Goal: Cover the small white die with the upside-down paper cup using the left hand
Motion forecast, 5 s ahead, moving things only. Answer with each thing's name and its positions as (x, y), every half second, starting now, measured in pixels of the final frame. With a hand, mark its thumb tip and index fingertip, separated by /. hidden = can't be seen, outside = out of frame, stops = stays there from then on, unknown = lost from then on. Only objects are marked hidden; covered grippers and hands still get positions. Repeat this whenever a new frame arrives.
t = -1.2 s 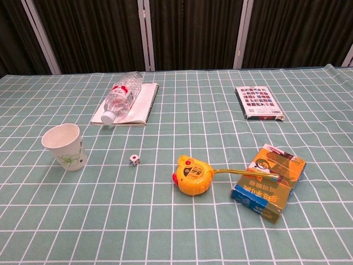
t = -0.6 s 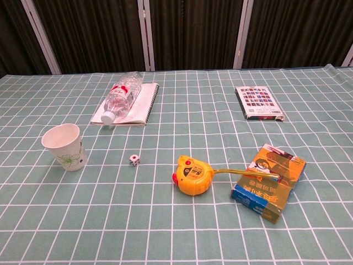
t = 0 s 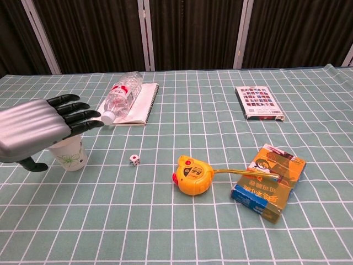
white floral paper cup: (66, 147) (66, 147) (63, 138) (58, 133) (65, 132) (81, 131) (82, 131) (81, 132) (78, 134) (84, 123) (109, 121)
left five-fingered robot hand: (47, 167)/(103, 124) (61, 162)/(98, 142) (58, 153)/(78, 132) (59, 143)/(69, 123) (60, 140)/(69, 107) (58, 146)/(81, 95) (65, 149)/(101, 107) (73, 151)/(105, 118) (72, 152)/(96, 126) (83, 136)/(95, 110) (108, 127)/(111, 100)

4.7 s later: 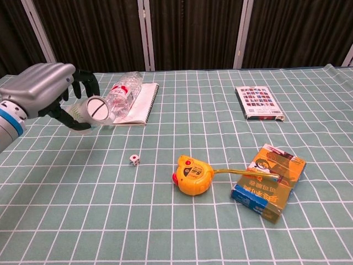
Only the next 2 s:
white floral paper cup: (88, 114) (124, 126) (136, 140) (135, 151) (135, 153)
left five-fingered robot hand: (90, 126)/(97, 97) (119, 127)/(120, 101) (132, 140)/(132, 114) (131, 150)/(133, 107) (103, 124)/(106, 60)

